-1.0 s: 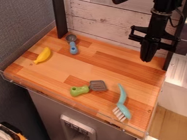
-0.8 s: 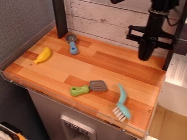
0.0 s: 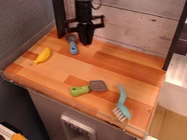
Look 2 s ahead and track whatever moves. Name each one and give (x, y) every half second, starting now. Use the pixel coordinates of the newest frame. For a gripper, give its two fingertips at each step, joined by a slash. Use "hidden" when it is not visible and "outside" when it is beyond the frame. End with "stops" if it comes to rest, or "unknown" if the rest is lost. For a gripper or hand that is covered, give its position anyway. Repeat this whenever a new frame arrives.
black robot gripper: (84, 45)/(89, 45) (69, 34)/(85, 30) (62, 27)/(84, 25) (65, 38)/(84, 35) (71, 48)/(85, 44)

